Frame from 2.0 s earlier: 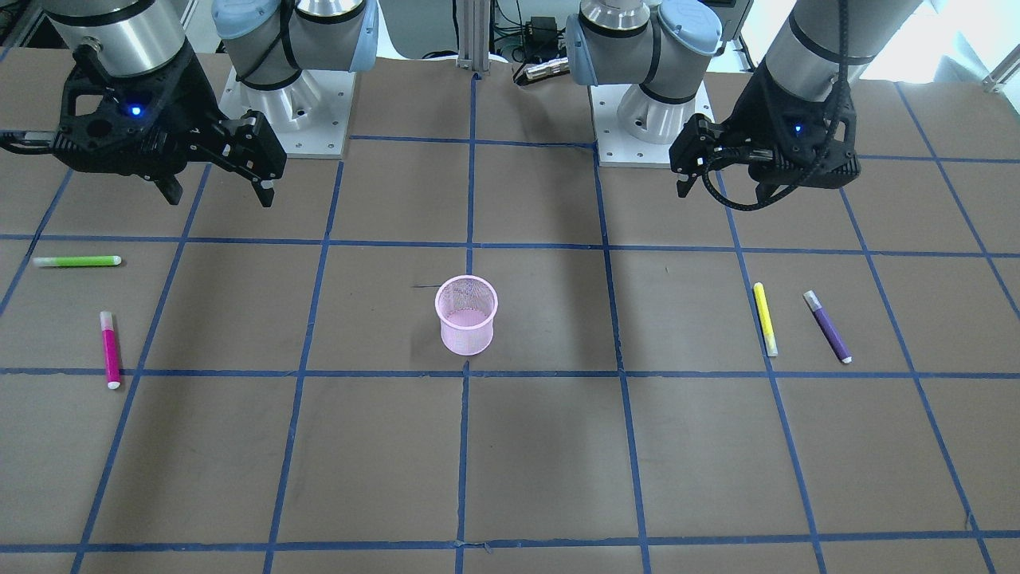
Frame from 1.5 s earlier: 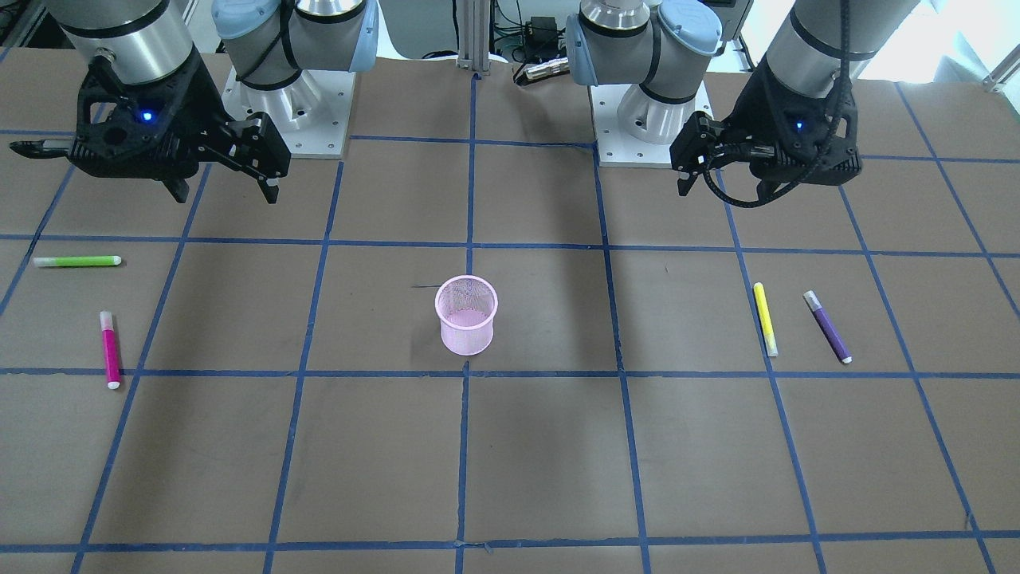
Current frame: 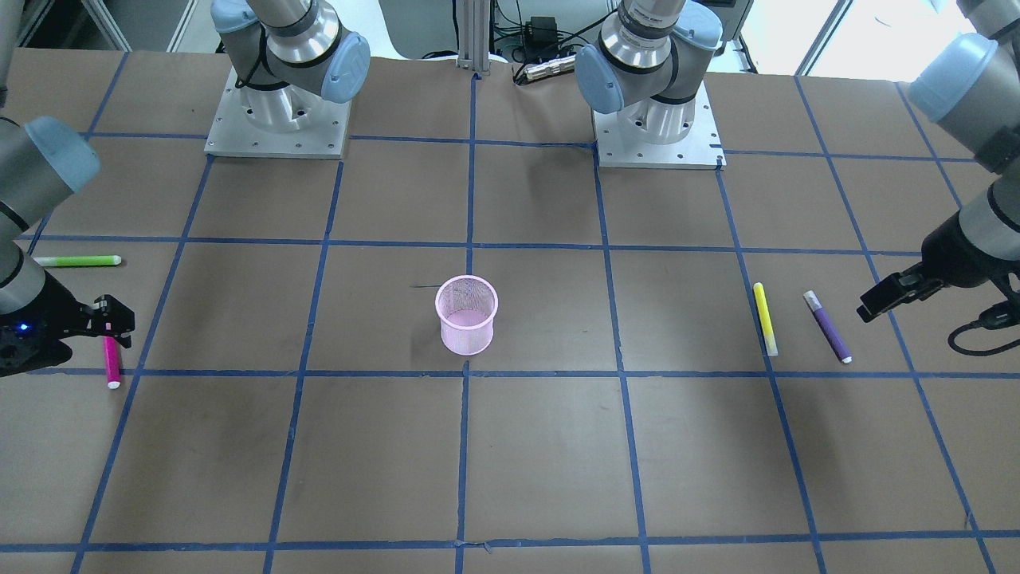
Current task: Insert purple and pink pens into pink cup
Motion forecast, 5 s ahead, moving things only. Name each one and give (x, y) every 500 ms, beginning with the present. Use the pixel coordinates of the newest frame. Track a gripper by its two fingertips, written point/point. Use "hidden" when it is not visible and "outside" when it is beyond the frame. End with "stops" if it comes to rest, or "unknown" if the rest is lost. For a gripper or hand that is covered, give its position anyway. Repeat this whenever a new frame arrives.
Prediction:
pink pen: (110, 351) (109, 351) (109, 351) (137, 350) (239, 349) (340, 348) (404, 335) (440, 313) (472, 295) (470, 304) (469, 313)
purple pen: (827, 327) (827, 327) (827, 327) (828, 327) (830, 327) (833, 327) (840, 334) (851, 346) (854, 358) (800, 366) (746, 373)
robot's left gripper: (912, 297)/(860, 317) (906, 321)/(862, 342) (883, 340)/(843, 360) (865, 348)/(836, 362) (855, 352)/(834, 362) (850, 356)/(842, 359) (883, 367)/(875, 371) (896, 393)/(886, 396) (892, 395)/(881, 398) (885, 412)/(873, 415) (827, 420)/(815, 423)
robot's right gripper: (127, 344)/(60, 360) (131, 362)/(72, 379) (133, 368)/(89, 380) (111, 377)/(99, 380) (125, 399)/(112, 403) (326, 388)/(312, 393) (466, 317)/(454, 320) (483, 303)/(470, 305) (480, 304)/(468, 306) (485, 310)/(465, 314) (494, 314)/(426, 322)

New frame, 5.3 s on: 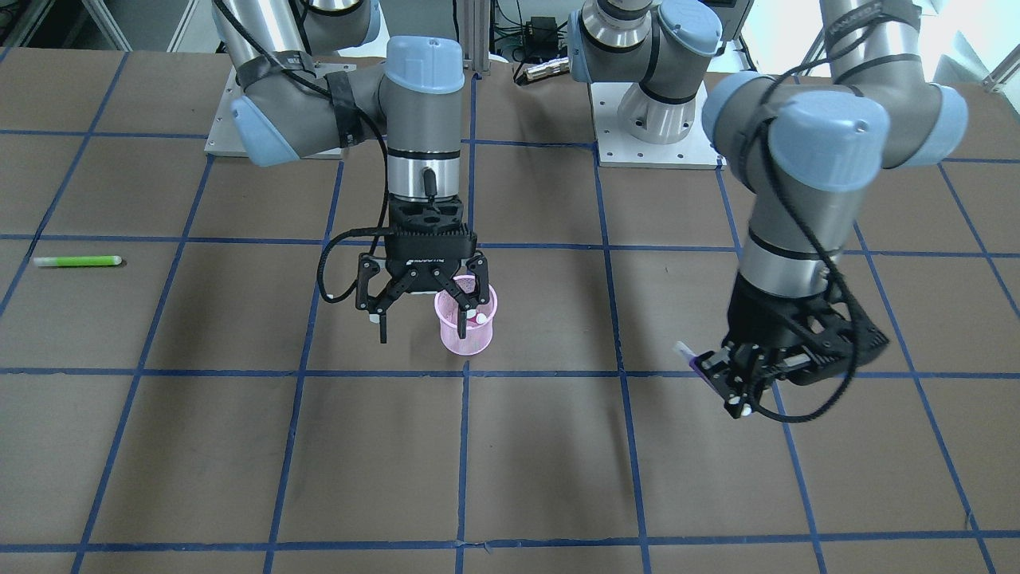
purple pen: (714, 378) (612, 348) (510, 318) (484, 307) (474, 300) (476, 308) stops
robot's left gripper: (738, 407)/(726, 412) (596, 366)/(585, 372) (525, 331)/(515, 337) (517, 318)/(508, 324) (501, 310)/(491, 317) (501, 296)/(466, 318) (531, 307)/(467, 321) (627, 324)/(560, 318) (757, 255)/(686, 254) (770, 199)/(697, 199) (748, 200)/(677, 199)
robot's right gripper: (455, 336)/(383, 340) (343, 315)/(264, 316) (292, 234)/(210, 241) (291, 208)/(208, 224) (292, 207)/(209, 224) (292, 208)/(210, 224) (291, 207)/(208, 224) (275, 197)/(190, 209) (263, 188)/(178, 190) stops

